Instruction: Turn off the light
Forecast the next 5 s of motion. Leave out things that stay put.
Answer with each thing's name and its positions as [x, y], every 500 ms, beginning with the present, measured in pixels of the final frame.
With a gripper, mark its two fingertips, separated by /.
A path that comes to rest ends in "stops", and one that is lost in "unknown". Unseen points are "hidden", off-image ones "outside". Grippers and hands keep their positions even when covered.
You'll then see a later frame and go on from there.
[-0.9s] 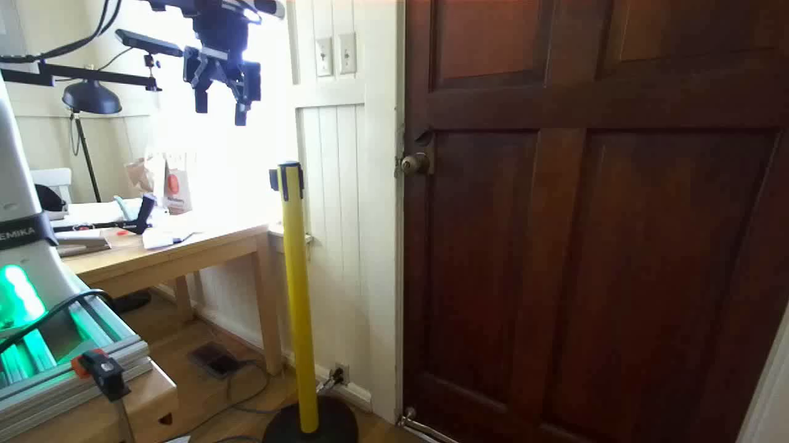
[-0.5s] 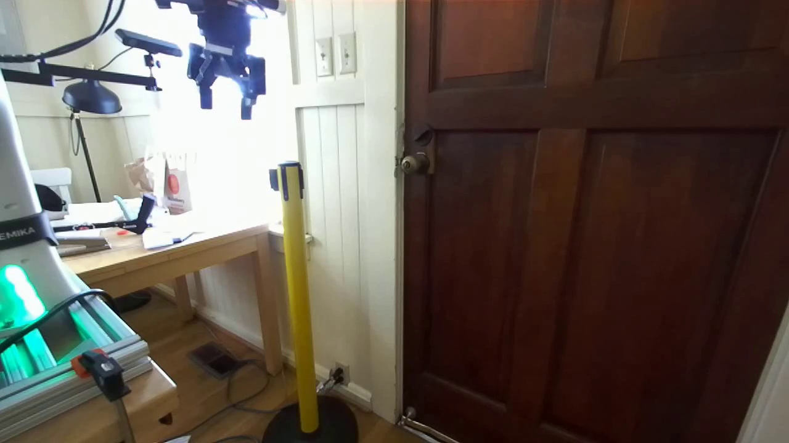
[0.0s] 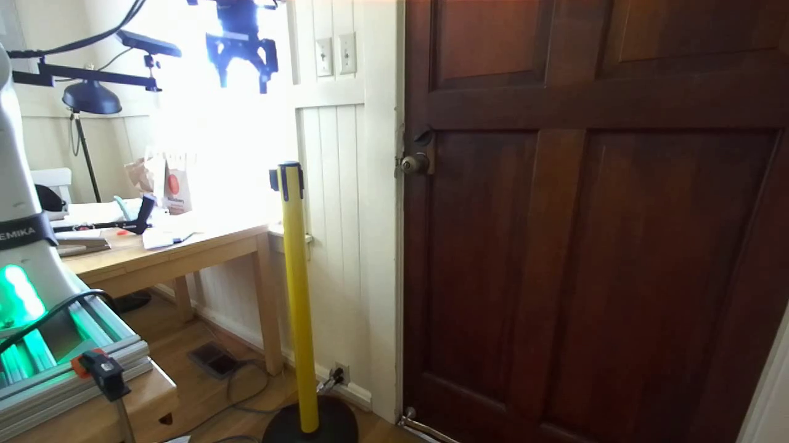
gripper: [263, 94]/[228, 89] [294, 74]/[264, 74] [300, 62]/[276, 62] [311, 57]/[290, 56] [319, 55]/[299, 55] [319, 55]/[299, 55] [320, 53]/[300, 54] [324, 54]/[309, 55] [327, 53]/[317, 54] stops

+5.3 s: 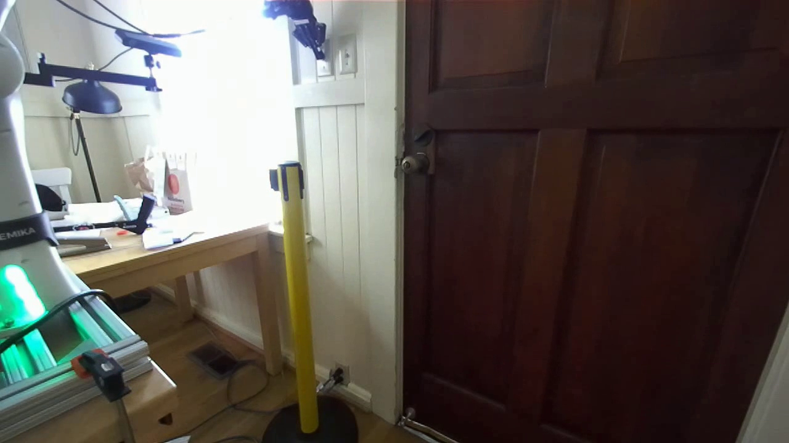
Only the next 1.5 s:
gripper: [323, 58]/[322, 59] [324, 60]/[322, 61] [321, 81]/[309, 83] [304, 53]/[286, 56]

